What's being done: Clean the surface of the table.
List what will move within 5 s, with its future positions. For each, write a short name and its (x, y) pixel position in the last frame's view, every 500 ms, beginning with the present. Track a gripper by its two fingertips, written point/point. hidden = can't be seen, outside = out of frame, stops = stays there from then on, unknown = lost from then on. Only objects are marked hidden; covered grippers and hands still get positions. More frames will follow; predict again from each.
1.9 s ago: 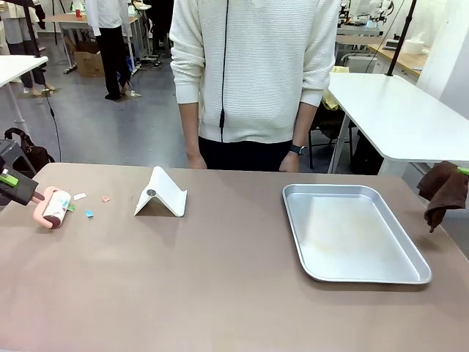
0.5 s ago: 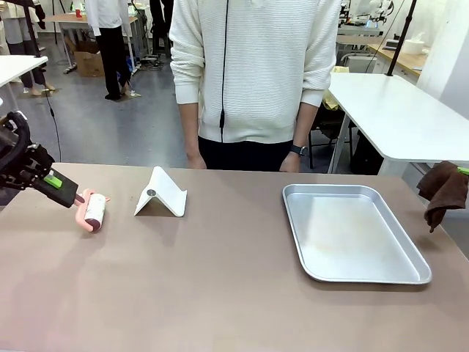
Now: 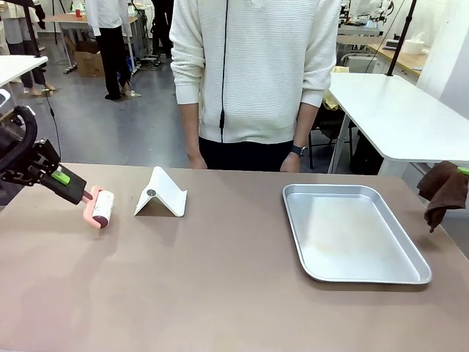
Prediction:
pink lint roller with black handle: (80, 197) (53, 168) (37, 167) (30, 168) (30, 171) (31, 180) (39, 188) (51, 191) (73, 188) (87, 187) (77, 182)
blue paper scrap: hidden hidden (69, 177) (69, 178) (68, 182) (69, 193) (73, 202) hidden (99, 190) hidden hidden
robot's left gripper: (65, 182)/(59, 186) (33, 154)/(28, 161) (6, 158)/(4, 166) (5, 160)/(4, 167) (4, 161)/(3, 168) (6, 171)/(4, 177) (19, 181)/(16, 187) (31, 181)/(27, 186) (58, 178)/(53, 182) (74, 177)/(69, 181) (76, 175)/(71, 180)

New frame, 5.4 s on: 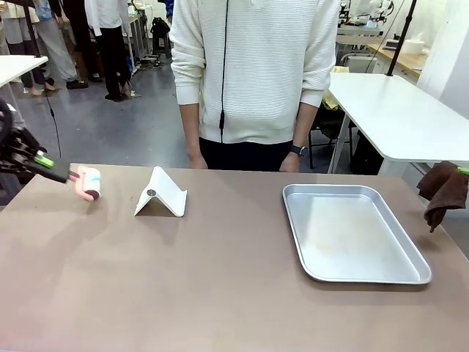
pink lint roller with black handle: (64, 177) (21, 148) (1, 127) hidden (3, 131) (3, 131) (3, 130) (3, 130) (4, 130) (5, 130) (34, 120)
brown cloth: (443, 191) (443, 191) (443, 191) (443, 191) (443, 191) (443, 191) (443, 191) (443, 191) (442, 190) (440, 187) (413, 170)
green paper scrap: hidden hidden (2, 131) hidden (17, 131) (17, 131) (18, 130) (18, 130) (22, 129) (27, 127) hidden
blue paper scrap: (95, 179) (62, 149) hidden hidden (8, 126) (9, 127) (10, 126) (10, 125) (15, 124) (22, 123) (78, 117)
pink paper scrap: hidden hidden hidden hidden (7, 150) (8, 150) (10, 149) (10, 148) (22, 171) (41, 209) (49, 224)
robot's left gripper: (49, 165)/(45, 170) outside outside outside outside outside outside outside outside outside outside
robot's right gripper: (456, 173)/(457, 170) (456, 173)/(457, 170) (456, 173)/(457, 170) (456, 173)/(457, 170) (456, 173)/(457, 170) (456, 173)/(457, 170) (456, 173)/(457, 170) (456, 173)/(457, 170) (456, 173)/(457, 170) (455, 173)/(456, 171) (425, 152)/(426, 149)

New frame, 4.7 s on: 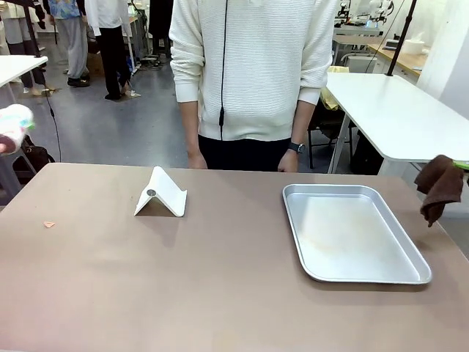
pink lint roller with black handle: (5, 130) (57, 131) (92, 148) (106, 157) (137, 172) (162, 184) (165, 183) stops
brown cloth: (440, 186) (392, 171) (361, 174) (340, 180) (288, 193) (246, 204) (245, 208) (245, 212) (244, 216) (244, 219) (242, 222)
blue paper scrap: (25, 122) (96, 127) (125, 144) (137, 155) (162, 174) (183, 188) (185, 188) (187, 188) (188, 189) (188, 190) hidden
robot's left gripper: outside (32, 128)/(33, 136) (73, 147)/(72, 154) (78, 148)/(76, 154) (134, 152)/(128, 156) (155, 168)/(148, 171) (158, 169)/(151, 172) (163, 166)/(156, 168) (169, 161)/(162, 164) (168, 164)/(160, 166) (165, 166)/(157, 168)
robot's right gripper: (451, 167)/(452, 165) (399, 151)/(400, 148) (372, 149)/(373, 147) (358, 157)/(358, 154) (269, 167)/(268, 165) (250, 187)/(249, 185) (255, 192)/(253, 190) (246, 192)/(245, 191) (247, 195)/(245, 193) (245, 199)/(243, 198) (245, 203)/(243, 202)

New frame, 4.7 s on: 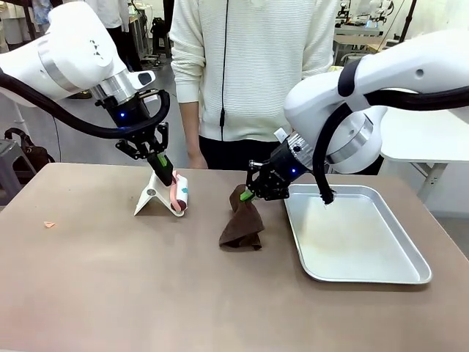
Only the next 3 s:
robot's left gripper: (164, 164)/(157, 166) (166, 166)/(159, 169) (169, 164)/(157, 169) (164, 162)/(145, 169) (158, 150)/(127, 162) (139, 151)/(107, 164) (77, 182)/(62, 207)
robot's right gripper: (245, 201)/(243, 200) (244, 205)/(242, 204) (252, 213)/(235, 200) (260, 218)/(234, 198) (260, 218)/(234, 198) (280, 206)/(255, 185) (346, 196)/(337, 161)

